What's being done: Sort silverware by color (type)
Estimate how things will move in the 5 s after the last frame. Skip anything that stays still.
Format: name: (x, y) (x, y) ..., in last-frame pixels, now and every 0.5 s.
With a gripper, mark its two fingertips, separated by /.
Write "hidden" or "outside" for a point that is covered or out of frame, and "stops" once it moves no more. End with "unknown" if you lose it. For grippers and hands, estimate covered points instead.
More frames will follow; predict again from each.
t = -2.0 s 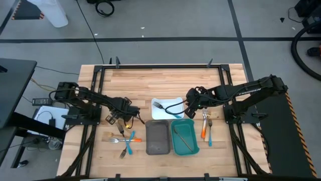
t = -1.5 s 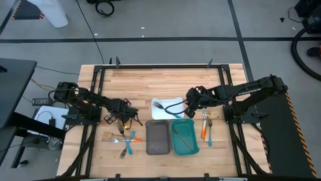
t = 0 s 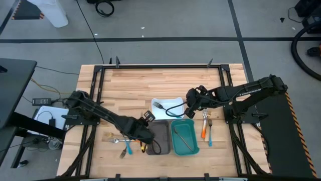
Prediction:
robot's left gripper: (146, 123)/(146, 123) (154, 129)/(154, 129) (158, 133)/(158, 133) (157, 138)/(157, 138) (157, 137)/(157, 137) (155, 136)/(154, 136) (154, 134)/(152, 136) (152, 131)/(150, 134) (136, 133)/(134, 136) (127, 136)/(125, 138) (125, 143)/(123, 146)

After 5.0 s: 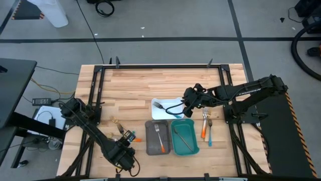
blue-handled fork: (125, 139) (125, 139) (125, 139) (125, 139) (125, 138) (124, 139) (123, 139) (124, 138) (128, 133) (137, 125) (148, 115)
robot's left gripper: (125, 143)/(123, 146) (125, 145)/(123, 148) (125, 145)/(123, 147) (126, 143)/(124, 145) (126, 141)/(124, 143) (126, 141)/(125, 142) (126, 141)/(125, 141) (126, 140)/(126, 140) (131, 135)/(131, 136) (139, 130)/(139, 130) (150, 117)/(150, 117)

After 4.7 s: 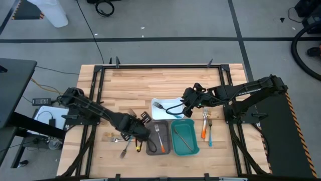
blue-handled fork: (141, 122) (152, 113) (160, 110) (164, 110) (168, 109) stops
robot's left gripper: (142, 125)/(142, 126) (155, 112)/(155, 113) (167, 112)/(166, 113) (172, 108)/(172, 109) (169, 109)/(169, 109) (169, 111)/(168, 112) (169, 109)/(167, 112) (162, 109)/(161, 113) (150, 116)/(148, 119) (139, 122)/(139, 125) (130, 128)/(129, 131)
robot's right gripper: (181, 101)/(182, 98) (181, 100)/(182, 98) (188, 92)/(190, 90) stops

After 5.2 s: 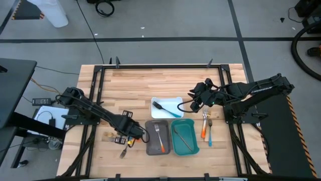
gold fork: (122, 126) (122, 126) (124, 124) (127, 117) (131, 111) (138, 108) (148, 107) (158, 103) (165, 104) (167, 104) (168, 105)
robot's left gripper: (126, 126)/(125, 130) (121, 124)/(119, 128) (120, 126)/(119, 127) (120, 115)/(120, 116) (129, 109)/(129, 109) (135, 106)/(135, 107) (146, 104)/(146, 105) (157, 99)/(156, 99) (166, 100)/(165, 100) (167, 101)/(167, 101) (169, 101)/(168, 101)
robot's right gripper: (188, 94)/(190, 91) (188, 94)/(190, 91) (188, 94)/(189, 91) (188, 94)/(189, 91) (188, 94)/(189, 91) (188, 94)/(189, 91) (186, 95)/(188, 93) (173, 107)/(174, 104) (168, 107)/(169, 104) (166, 112)/(167, 108) (167, 110)/(167, 109)

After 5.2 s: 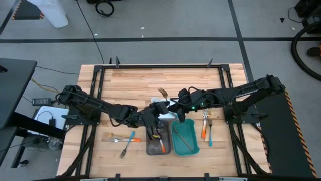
gold fork: (169, 106) (172, 108) (178, 115) (183, 128) (187, 136) (186, 139) (186, 139) (186, 140) stops
robot's left gripper: (169, 101)/(168, 101) (167, 112)/(165, 114) (156, 123)/(154, 126) (150, 128)/(149, 130) (146, 127)/(145, 128) stops
robot's right gripper: (167, 109)/(167, 109) (169, 110)/(170, 109) (177, 121)/(178, 121) (180, 133)/(180, 133) (187, 140)/(188, 139) (184, 138)/(185, 138) (184, 137)/(185, 137) (184, 140)/(185, 139) (185, 142)/(186, 142) (187, 144)/(187, 144) (191, 147)/(192, 146)

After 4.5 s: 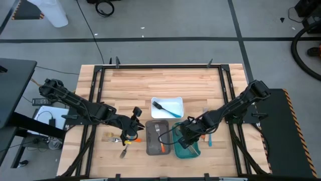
robot's left gripper: (145, 127)/(144, 128) (145, 127)/(144, 128) (144, 127)/(144, 128) (144, 127)/(144, 128) (143, 127)/(142, 129) (139, 129)/(139, 130) stops
robot's right gripper: (187, 144)/(187, 144) (191, 147)/(192, 146) (187, 143)/(188, 142) (184, 144)/(186, 143) (184, 142)/(186, 140) (201, 132)/(204, 130) (207, 130)/(209, 129) (212, 129)/(215, 127) (204, 121)/(206, 120) (203, 123)/(206, 122) (199, 123)/(202, 121)

